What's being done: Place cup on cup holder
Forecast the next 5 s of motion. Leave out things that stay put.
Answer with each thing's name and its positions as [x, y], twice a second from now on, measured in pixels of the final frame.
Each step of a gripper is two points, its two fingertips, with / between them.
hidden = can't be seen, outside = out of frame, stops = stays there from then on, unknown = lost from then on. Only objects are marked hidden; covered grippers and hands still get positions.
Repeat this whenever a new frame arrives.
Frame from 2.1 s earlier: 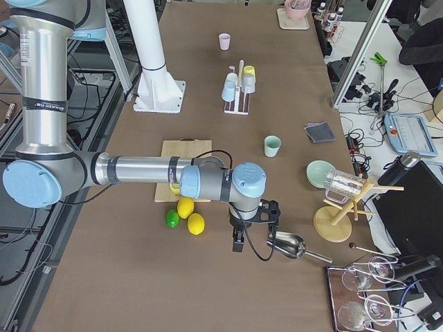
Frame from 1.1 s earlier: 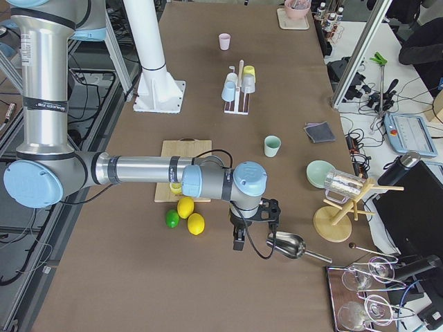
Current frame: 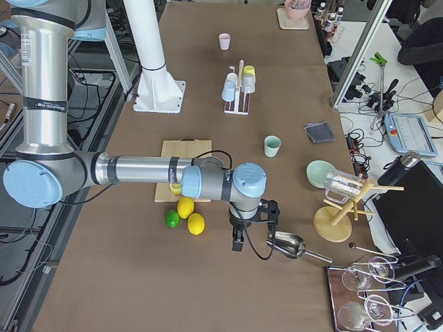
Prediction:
robot's left gripper: outside/[246, 3] outside/[246, 1] outside [243, 5]/[239, 12] [245, 17]/[240, 24] [240, 33]/[233, 39] [235, 37]/[227, 44] [233, 38]/[225, 44] [231, 38]/[222, 44] stops
robot's right gripper: [238, 221]/[236, 246] [237, 222]/[235, 247] [238, 221]/[236, 246] [240, 219]/[238, 244] [243, 208]/[244, 232] [258, 178]/[263, 198] [269, 148]/[275, 165] [289, 134]/[296, 150] [297, 127]/[303, 142] [292, 130]/[298, 143] [290, 137]/[296, 150]

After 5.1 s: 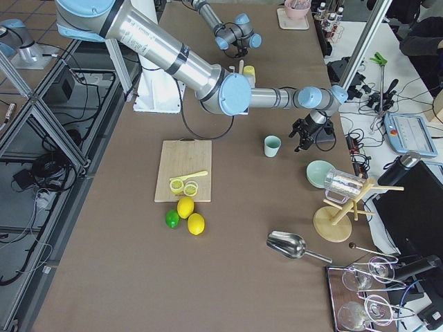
pink cup: hidden hidden hidden hidden [225, 39] [226, 36] [228, 32] [228, 27] [230, 29] [231, 32] [232, 35]
mint green cup: [272, 146] [272, 146] [271, 146] [271, 146] [271, 146] [271, 146] [272, 143] [277, 132] [282, 117] [287, 101] [290, 88]
robot's left gripper: [231, 37]/[221, 41] [229, 38]/[219, 41] [229, 36]/[220, 38] [228, 36]/[220, 38] [228, 33]/[220, 35] [227, 26]/[221, 31] [228, 27]/[222, 31] [229, 23]/[223, 28] [236, 22]/[230, 26] [238, 25]/[231, 29] [235, 35]/[228, 40]
robot's right gripper: [290, 137]/[295, 151] [283, 141]/[287, 155] [275, 140]/[278, 154] [271, 140]/[274, 154] [268, 142]/[272, 155] [267, 143]/[272, 156] [267, 144]/[271, 154] [274, 130]/[279, 139] [287, 109]/[294, 119] [292, 95]/[300, 104] [288, 86]/[297, 95]

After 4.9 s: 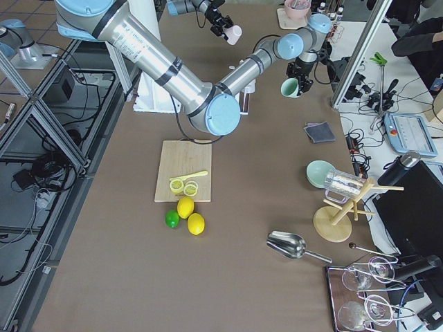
pink cup: [233, 35] [230, 41] [228, 48] [229, 53] [232, 56] [232, 58] [233, 60] [233, 64] [232, 70] stops
mint green cup: [291, 88] [287, 85] [282, 82] [276, 78] [269, 73] [264, 69] [259, 66] [258, 66] [259, 69] [258, 72] [256, 75]
robot's left gripper: [235, 35]/[228, 40] [229, 40]/[224, 46] [228, 50]/[222, 56] [233, 53]/[228, 59] [234, 57]/[229, 63] [234, 59]/[229, 65] [234, 61]/[229, 67] [234, 59]/[228, 67] [235, 57]/[229, 66] [240, 44]/[234, 52] [258, 32]/[252, 40]
robot's right gripper: [289, 86]/[298, 95] [282, 83]/[290, 93] [281, 75]/[289, 85] [272, 73]/[281, 82] [264, 68]/[273, 77] [257, 60]/[266, 69] [253, 60]/[263, 69] [253, 60]/[263, 69] [254, 64]/[264, 72] [257, 67]/[266, 75] [252, 71]/[262, 78]

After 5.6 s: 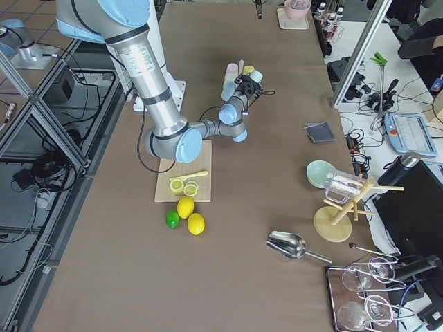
mint green cup: [254, 79] [252, 83] [250, 88] [248, 92] hidden hidden hidden hidden [248, 92] stops
robot's left gripper: [259, 12]/[260, 19] outside outside stops
robot's right gripper: [250, 73]/[260, 81] [247, 73]/[260, 83] [255, 72]/[269, 82] [279, 70]/[292, 82] [291, 77]/[301, 89] [279, 99]/[286, 112] [264, 123]/[267, 137] [247, 146]/[248, 162] [239, 168]/[242, 187] [238, 190]/[241, 211] [236, 216]/[237, 240]

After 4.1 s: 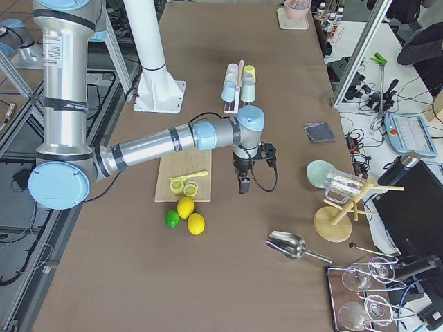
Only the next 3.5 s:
robot's right gripper: [238, 173]/[241, 192] [238, 197]/[242, 219] [235, 219]/[236, 244] stops

